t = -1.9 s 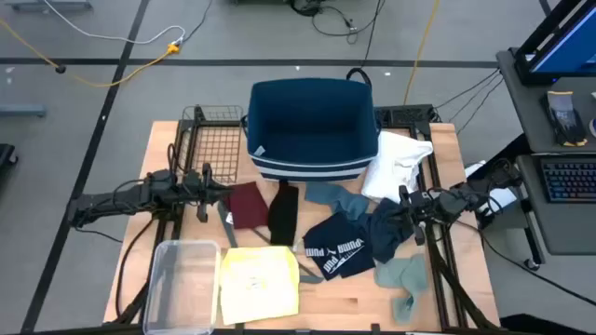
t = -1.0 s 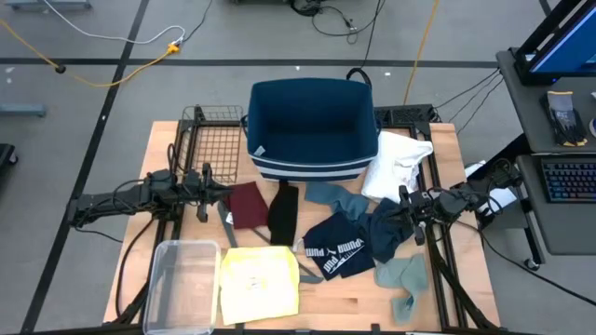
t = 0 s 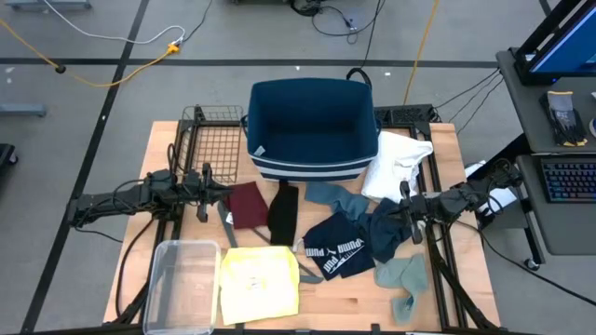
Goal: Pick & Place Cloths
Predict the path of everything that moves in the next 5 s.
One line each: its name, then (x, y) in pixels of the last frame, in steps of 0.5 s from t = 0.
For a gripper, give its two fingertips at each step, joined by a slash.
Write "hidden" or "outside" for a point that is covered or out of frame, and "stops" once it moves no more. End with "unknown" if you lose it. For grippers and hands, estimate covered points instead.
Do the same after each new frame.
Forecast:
robot's right gripper: (382, 216)/(381, 216) (384, 212)/(384, 212) (394, 200)/(394, 200) (388, 214)/(388, 214) (387, 247)/(387, 247) (411, 264)/(411, 264) (417, 274)/(414, 264) (422, 281)/(415, 268) (416, 283)/(410, 270) (411, 280)/(406, 267) (410, 275)/(408, 269)

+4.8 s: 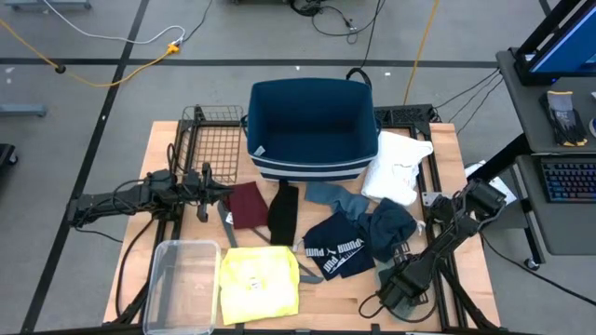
gray-green socks: (401, 284) (398, 291) (375, 285) (329, 259) (305, 239) (300, 228) (296, 216) (294, 208) (293, 202) (294, 191) (297, 190)
robot's left gripper: (234, 190)/(234, 192) (234, 190)/(234, 192) (233, 189)/(233, 190) (214, 177)/(214, 179) (193, 174)/(192, 176) (209, 175)/(208, 176) (244, 177)/(243, 179) (279, 189)/(278, 191) (287, 192)/(284, 202) (299, 195)/(295, 210) (303, 185)/(302, 200)
robot's right gripper: (411, 277)/(407, 266) (410, 277)/(410, 276) (389, 289)/(389, 289) (336, 250)/(336, 250) (309, 225)/(309, 225) (304, 220)/(304, 220) (302, 208)/(302, 208) (301, 200)/(301, 200) (301, 199)/(301, 199) (300, 186)/(300, 186) (301, 181)/(301, 181)

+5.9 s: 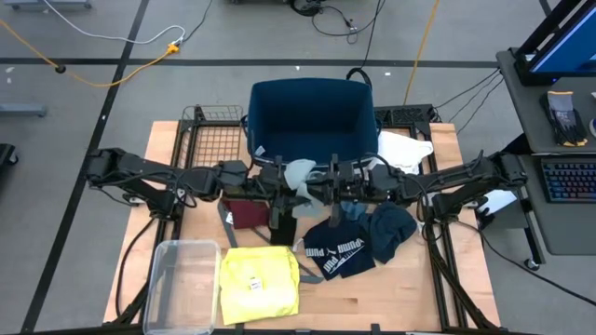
gray-green socks: (304, 188) (302, 187) (287, 202) (254, 203) (223, 222) (195, 257) (172, 285) (177, 289) (194, 271) (185, 260) (174, 276)
robot's left gripper: (311, 184)/(311, 197) (310, 194)/(310, 195) (289, 198)/(289, 198) (251, 198)/(251, 198) (204, 210)/(204, 210) (169, 257)/(169, 257) (161, 299)/(161, 299) (173, 299)/(173, 299) (184, 271)/(184, 271) (182, 264)/(182, 264) (176, 283)/(176, 283)
robot's right gripper: (298, 188)/(298, 187) (298, 193)/(298, 190) (311, 205)/(311, 195) (315, 210)/(315, 200) (315, 208)/(315, 197) (315, 201)/(316, 191) (315, 201)/(316, 191) (315, 204)/(316, 194) (316, 210)/(317, 200) stops

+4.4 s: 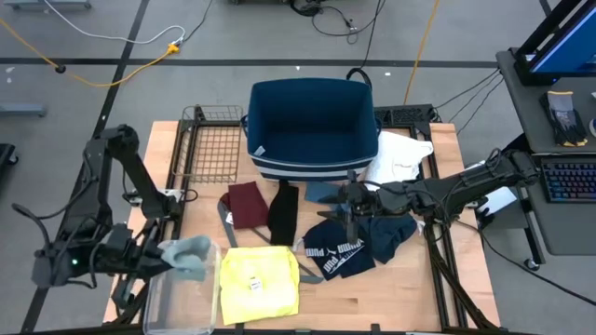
gray-green socks: (187, 257) (176, 273) (172, 282) (180, 280) (187, 278) (191, 279) stops
robot's left gripper: (182, 262)/(182, 262) (181, 279)/(181, 279) (178, 287)/(178, 287) (190, 281)/(190, 281) (193, 279)/(195, 282) (185, 279)/(194, 288) (201, 262)/(203, 267) (205, 232)/(205, 233) (200, 215)/(200, 215) stops
robot's right gripper: (317, 212)/(318, 202) (317, 212)/(318, 202) (317, 212)/(318, 202) (317, 212)/(318, 202) (317, 212)/(318, 202) (316, 219)/(316, 208) (310, 227)/(309, 219) (300, 226)/(300, 225) (288, 233)/(287, 230) (286, 237)/(282, 225) (285, 236)/(280, 220)

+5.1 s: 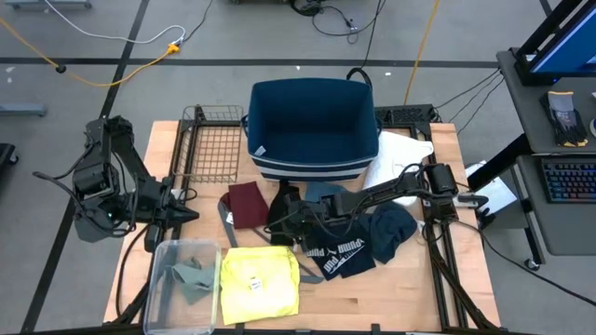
black socks: (283, 214) (283, 214) (285, 214) (287, 215) (284, 216) (273, 218) (264, 219) (271, 221) (280, 226) (269, 241) (244, 261)
robot's left gripper: (200, 216)/(199, 217) (200, 216)/(199, 217) (200, 216)/(199, 217) (200, 216)/(199, 217) (200, 216)/(200, 218) (209, 215)/(209, 217) (225, 211)/(226, 224) (259, 217)/(260, 239) (289, 218)/(289, 237) (291, 236)/(291, 237) (254, 261)/(254, 261)
robot's right gripper: (285, 236)/(280, 219) (287, 228)/(284, 211) (294, 232)/(291, 216) (298, 227)/(298, 222) (296, 228)/(296, 228) (284, 220)/(284, 220) (275, 217)/(275, 217) (276, 222)/(276, 222) (277, 225)/(277, 225) (278, 226)/(277, 224) (296, 239)/(295, 227)

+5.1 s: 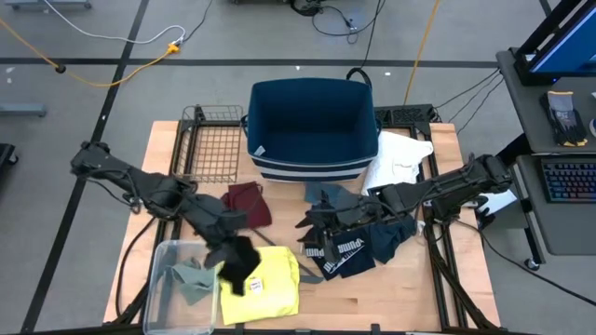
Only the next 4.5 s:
black socks: (239, 265) (194, 280) (182, 283) (186, 284) (193, 284) stops
robot's left gripper: (244, 266)/(244, 266) (194, 283)/(195, 283) (186, 275)/(187, 276) (191, 277)/(191, 278) (188, 279)/(190, 282) (186, 278)/(195, 291) (178, 273)/(190, 288) (209, 243)/(209, 256) (216, 229)/(209, 249) (216, 222)/(209, 243)
robot's right gripper: (297, 241)/(296, 228) (298, 240)/(296, 228) (296, 237)/(295, 225) (295, 236)/(295, 224) (296, 236)/(295, 224) (296, 236)/(295, 224) (300, 232)/(300, 220) (326, 213)/(329, 204) (343, 212)/(348, 204) (346, 211)/(351, 203)

